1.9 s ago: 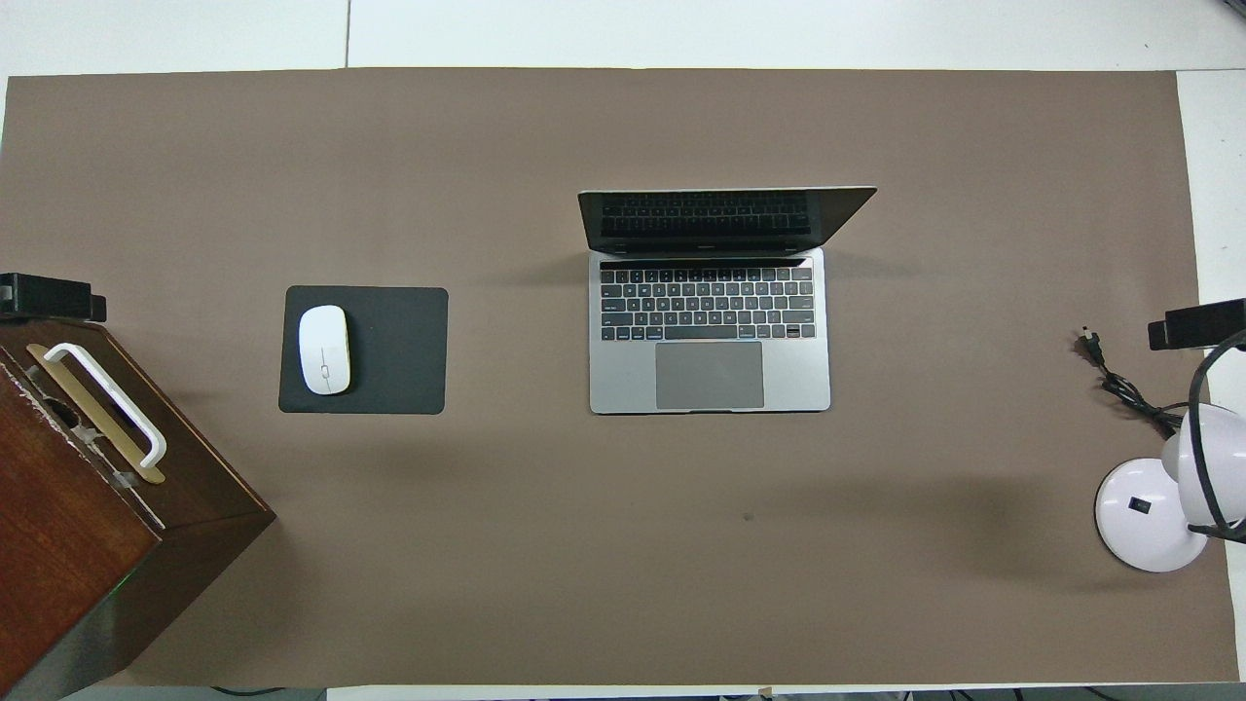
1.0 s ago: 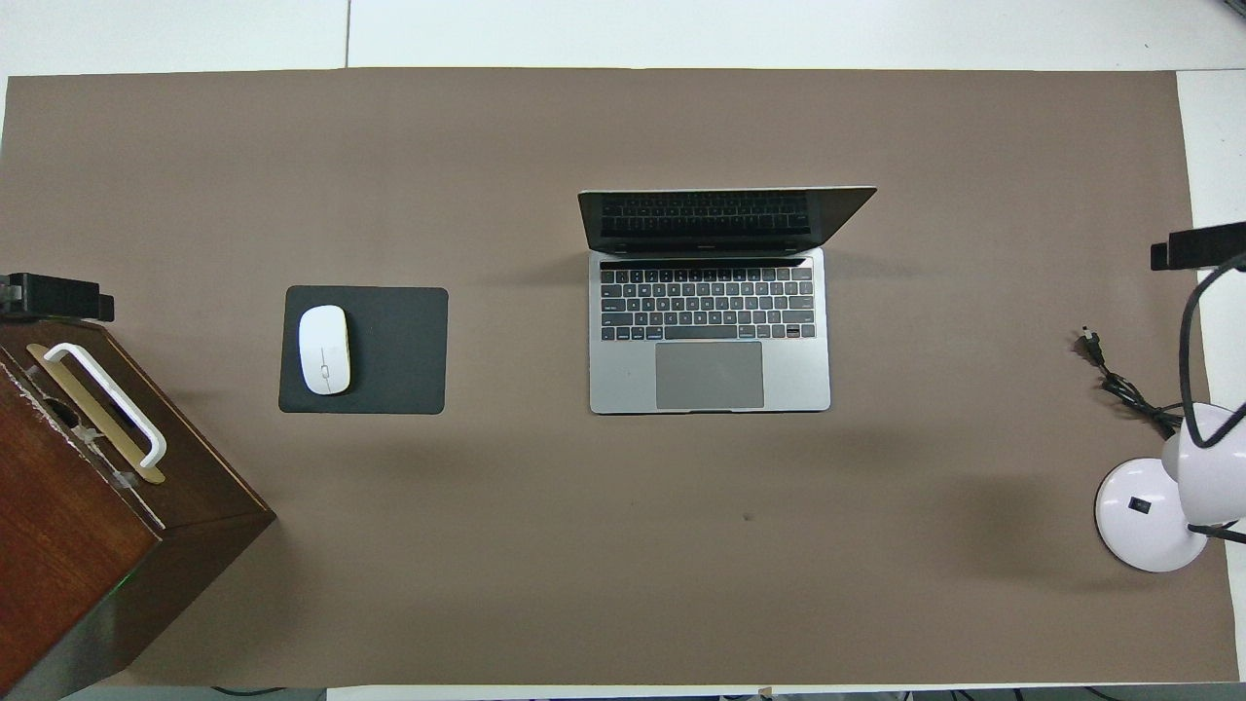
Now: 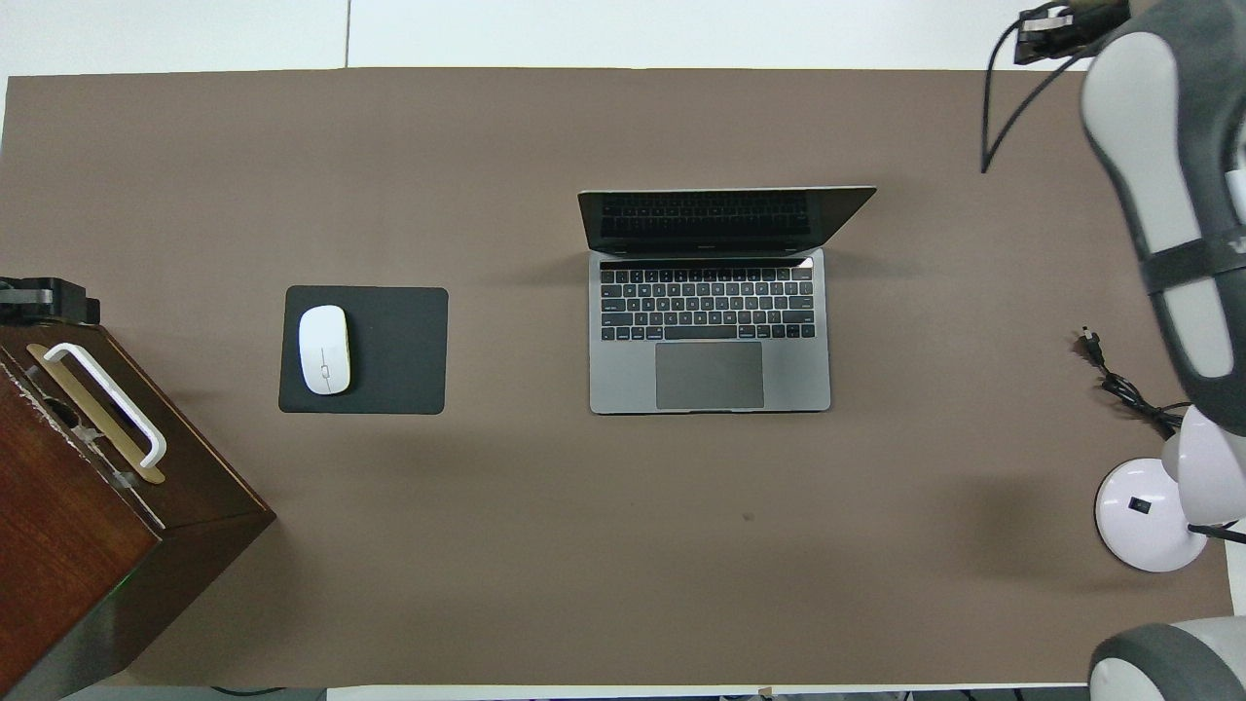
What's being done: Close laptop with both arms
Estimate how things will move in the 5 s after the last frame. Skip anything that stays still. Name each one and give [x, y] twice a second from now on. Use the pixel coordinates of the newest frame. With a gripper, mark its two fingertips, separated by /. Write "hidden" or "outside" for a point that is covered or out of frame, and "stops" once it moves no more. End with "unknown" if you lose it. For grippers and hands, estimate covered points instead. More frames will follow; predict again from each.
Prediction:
silver laptop: [713, 300] [713, 300] [713, 300] [713, 300] [713, 300] [713, 300] [713, 300] [713, 300] [713, 303] [711, 328] [711, 329]
robot's left gripper: [89, 310]/[39, 312] [92, 304]/[91, 304] [146, 312]/[145, 312] [314, 340]/[313, 339] [455, 383]/[454, 383] [538, 393]/[538, 393] [600, 398]/[599, 397] [618, 406]/[617, 406] stops
robot's right gripper: [1030, 54]/[1029, 54] [869, 69]/[868, 69] [800, 101]/[799, 101] [733, 133]/[732, 133] [734, 135]/[733, 135] [735, 135]/[734, 135] [737, 135]/[736, 135] [736, 146]/[735, 146] [719, 216]/[718, 216] [734, 293]/[733, 293] [739, 322]/[739, 322]

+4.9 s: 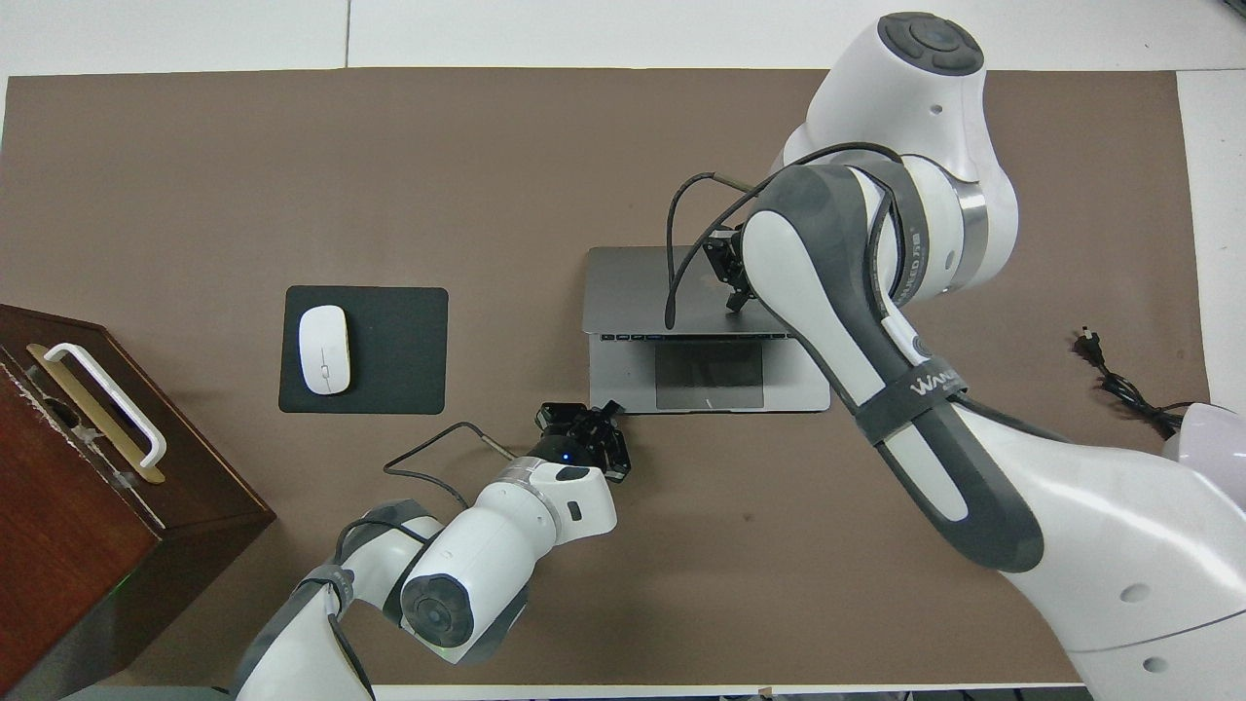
robot's left gripper: [613, 405]/[612, 404] [613, 404]/[612, 404] [612, 404]/[612, 404] [612, 404]/[612, 404] [612, 404]/[612, 404] [611, 404]/[611, 403] [608, 400]/[608, 400] [589, 393]/[588, 393] [545, 415]/[545, 415] [469, 417]/[468, 417] [354, 384]/[306, 373]
robot's right gripper: [737, 315]/[737, 314] [740, 329]/[739, 328] [737, 333]/[736, 333] [733, 331]/[733, 331] [722, 330]/[721, 330] [721, 322]/[721, 322] [749, 286]/[749, 285] [768, 264]/[767, 263] [787, 225]/[786, 225] [945, 173]/[909, 166] [1169, 158]/[1067, 159]

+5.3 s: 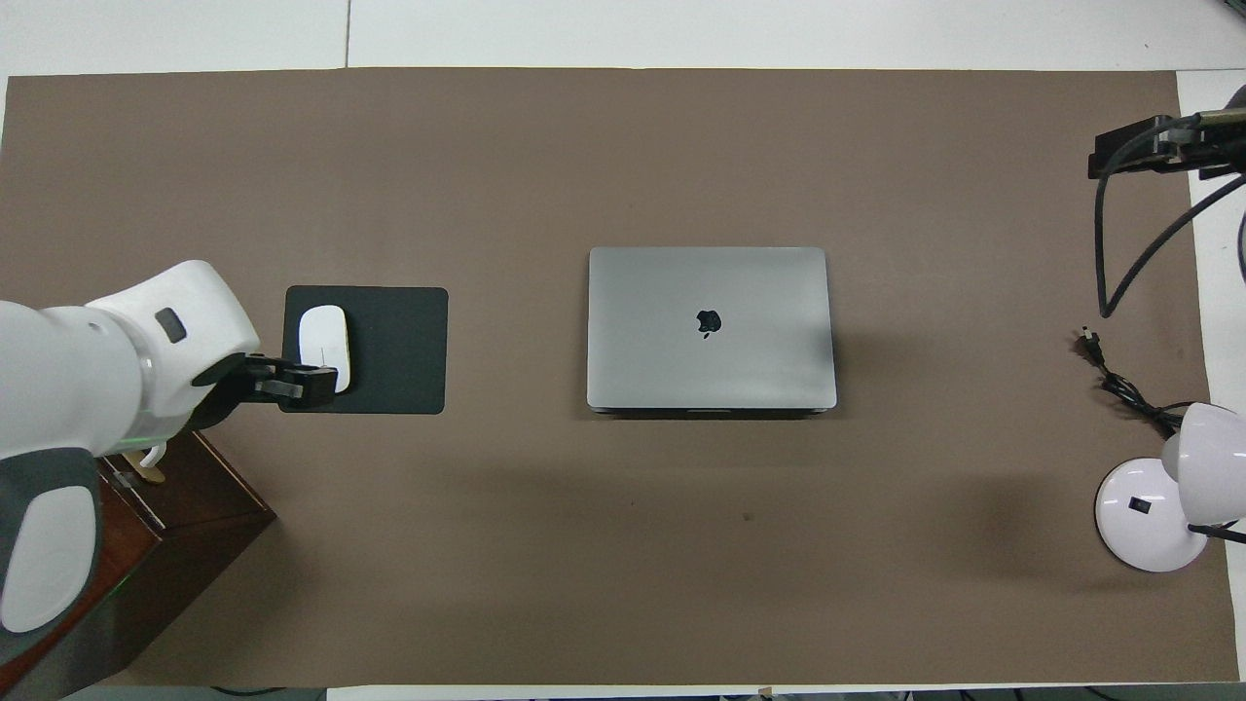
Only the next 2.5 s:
robot's left gripper: [252, 352]/[157, 348] [125, 310]/[22, 320] [93, 283]/outside stops
robot's right gripper: [1214, 200]/[1107, 200] [1202, 266]/[1093, 256] [1209, 270]/[1099, 259] [1209, 269]/[1099, 258] [1209, 268]/[1099, 257] [1194, 263]/[1083, 255]

